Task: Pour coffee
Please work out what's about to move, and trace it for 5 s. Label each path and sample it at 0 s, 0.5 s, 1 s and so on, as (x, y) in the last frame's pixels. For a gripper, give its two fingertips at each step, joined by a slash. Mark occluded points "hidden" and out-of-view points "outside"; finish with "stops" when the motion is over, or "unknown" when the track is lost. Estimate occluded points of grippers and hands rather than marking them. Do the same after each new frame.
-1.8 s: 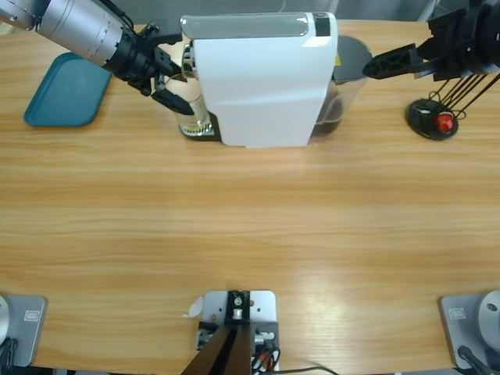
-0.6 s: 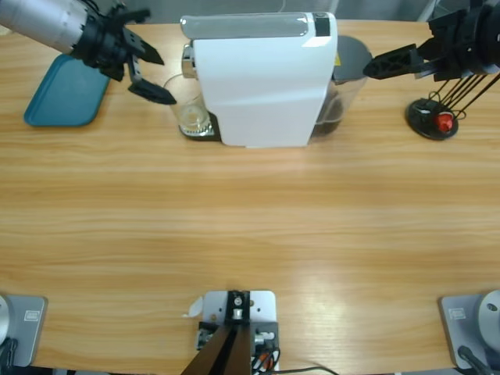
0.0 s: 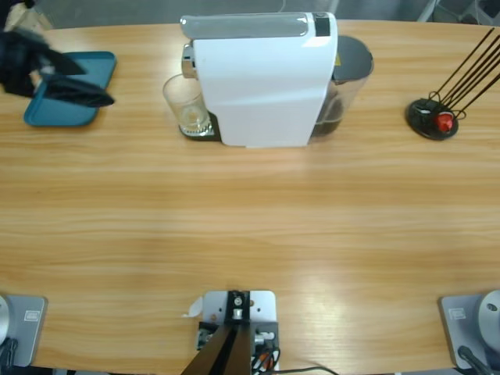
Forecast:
robot's left gripper: (64, 63)/(88, 93) outside/(18, 117) outside/(7, 116) outside/(4, 116) outside/(15, 128) outside/(17, 130) outside/(20, 129) outside/(20, 129) outside/(22, 134) outside/(24, 134) (6, 119)/(37, 144)
robot's right gripper: outside outside outside outside outside (328, 2)/(328, 2) (330, 5)/(330, 5) (336, 3)/(336, 3) (336, 4)/(336, 4) (336, 7)/(338, 6) outside

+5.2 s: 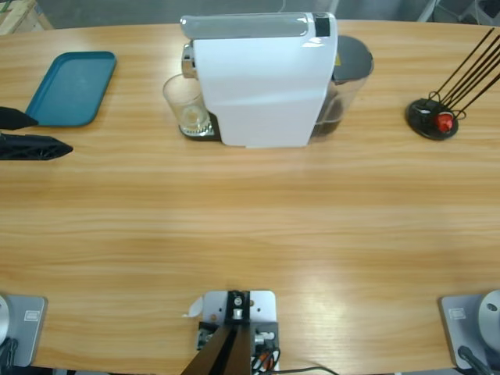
robot's left gripper: (14, 115)/(44, 143) (39, 114)/(66, 148) (44, 117)/(70, 153) (47, 119)/(71, 159) (47, 122)/(72, 162) (47, 120)/(72, 160) (47, 120)/(72, 159) (40, 111)/(71, 145) (41, 99)/(73, 131) stops
robot's right gripper: outside (376, 111)/(419, 82) (368, 156)/(404, 120) (366, 176)/(399, 139) (366, 177)/(398, 140) (374, 174)/(405, 136) (374, 176)/(406, 138) (374, 186)/(405, 147) (374, 192)/(404, 153) (369, 180)/(400, 141) (369, 168)/(402, 130)

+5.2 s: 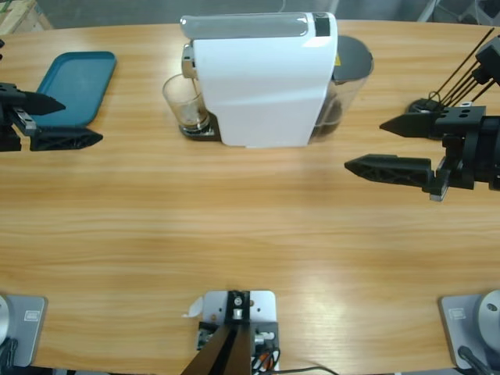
robot's left gripper: (42, 100)/(75, 132) (43, 101)/(76, 133) (43, 101)/(76, 133) (43, 101)/(76, 133) (43, 100)/(75, 134) (47, 97)/(78, 135) (51, 91)/(79, 137) (61, 89)/(88, 139) (86, 92)/(111, 138) (103, 87)/(124, 132) (119, 83)/(137, 124)
robot's right gripper: (369, 166)/(403, 129) (369, 166)/(403, 129) (370, 158)/(403, 122) (365, 168)/(395, 129) (366, 166)/(395, 128) (366, 166)/(395, 128) (366, 166)/(395, 128) (366, 167)/(395, 128) (349, 169)/(380, 132) (332, 162)/(364, 128) (337, 175)/(368, 140)

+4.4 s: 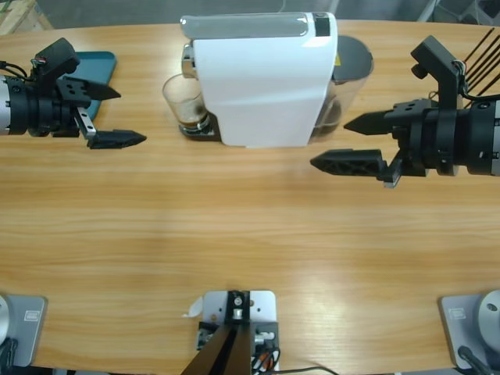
robot's left gripper: (101, 89)/(124, 133) (116, 83)/(134, 125) (132, 84)/(146, 125) (149, 75)/(160, 115) (157, 70)/(168, 110) (161, 69)/(172, 108) (165, 70)/(176, 108) (171, 65)/(181, 101) (175, 79)/(178, 88) (177, 84)/(177, 84) (175, 87)/(175, 87)
robot's right gripper: (332, 161)/(365, 128) (336, 175)/(368, 140) (330, 158)/(363, 125) (322, 158)/(355, 126) (315, 159)/(348, 128) (311, 161)/(344, 130) (308, 159)/(341, 129) stops

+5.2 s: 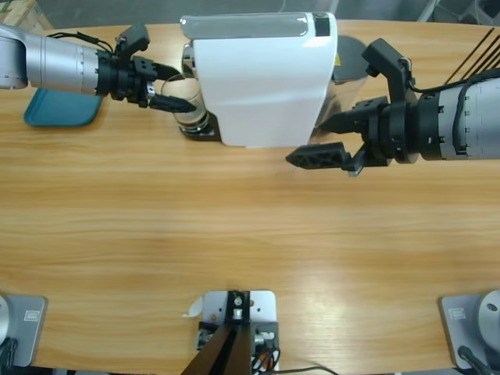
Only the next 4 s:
clear glass cup: (185, 102) (140, 90) (95, 77) (49, 65) (57, 74) stops
robot's left gripper: (174, 87)/(174, 87) (135, 54)/(135, 54) (46, 44)/(46, 44) (31, 48)/(31, 48) (42, 61)/(42, 61) (23, 58)/(61, 64) (16, 56)/(55, 60) outside/(20, 68) outside
robot's right gripper: (305, 157)/(338, 127) (300, 148)/(333, 119) (300, 149)/(333, 120) (300, 149)/(333, 120) (295, 152)/(327, 124) (293, 151)/(326, 123) (293, 151)/(326, 123) (294, 140)/(328, 112) (327, 139)/(362, 107)

